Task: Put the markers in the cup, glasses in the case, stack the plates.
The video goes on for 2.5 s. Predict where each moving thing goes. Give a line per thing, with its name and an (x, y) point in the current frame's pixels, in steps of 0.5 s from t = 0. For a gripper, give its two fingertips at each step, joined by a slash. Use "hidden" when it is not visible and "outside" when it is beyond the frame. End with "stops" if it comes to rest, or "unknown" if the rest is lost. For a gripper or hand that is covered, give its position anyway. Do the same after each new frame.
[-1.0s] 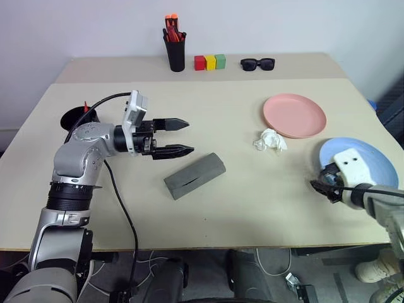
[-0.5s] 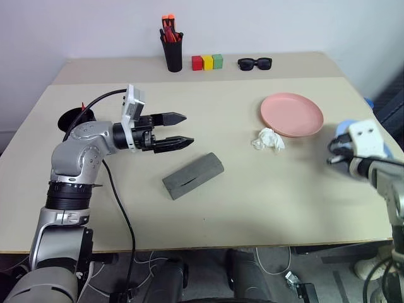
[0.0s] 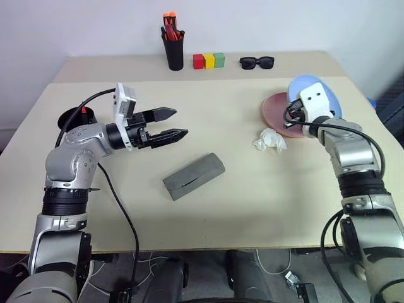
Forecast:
blue plate: (314, 103) (294, 112) stops
crumpled white tissue: (270, 140) (270, 140) (269, 136) (268, 133) (277, 116) (285, 115)
left gripper: (177, 111)/(188, 131) (172, 117)/(184, 138) (172, 116)/(184, 137) (172, 116)/(184, 136) (162, 115)/(176, 137) (151, 116)/(167, 138)
right gripper: (292, 117)/(285, 125) (300, 103)/(280, 109) (287, 116)/(272, 122) (274, 128)/(264, 135) (281, 110)/(268, 118) (288, 102)/(270, 115)

